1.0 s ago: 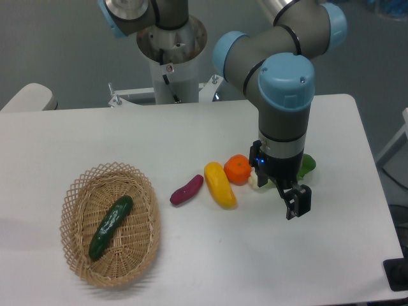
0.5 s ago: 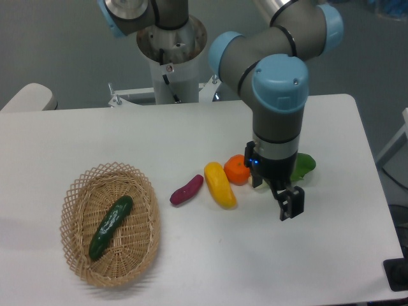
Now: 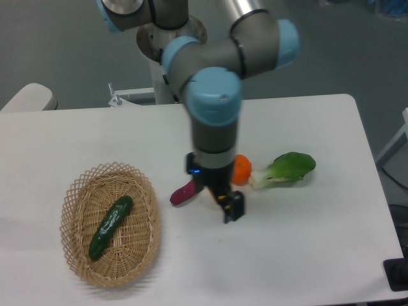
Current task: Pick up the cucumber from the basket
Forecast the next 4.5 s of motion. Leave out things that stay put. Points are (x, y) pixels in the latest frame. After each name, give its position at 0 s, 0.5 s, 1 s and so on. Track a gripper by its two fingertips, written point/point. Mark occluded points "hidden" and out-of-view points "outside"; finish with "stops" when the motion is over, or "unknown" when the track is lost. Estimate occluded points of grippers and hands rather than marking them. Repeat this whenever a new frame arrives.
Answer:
dark green cucumber: (110, 228) (110, 228) (110, 228) (110, 228) (110, 228) (113, 228) (131, 230) (155, 233) (195, 229) (241, 220)
black robot gripper: (231, 219)/(198, 191) (159, 217)/(119, 198) (136, 222)/(92, 207) (133, 231)/(89, 217) (130, 231)/(90, 218) (122, 228)/(103, 221) (140, 228)/(124, 221) (165, 229)/(149, 221) (206, 227)/(190, 217) (253, 220)/(238, 210)

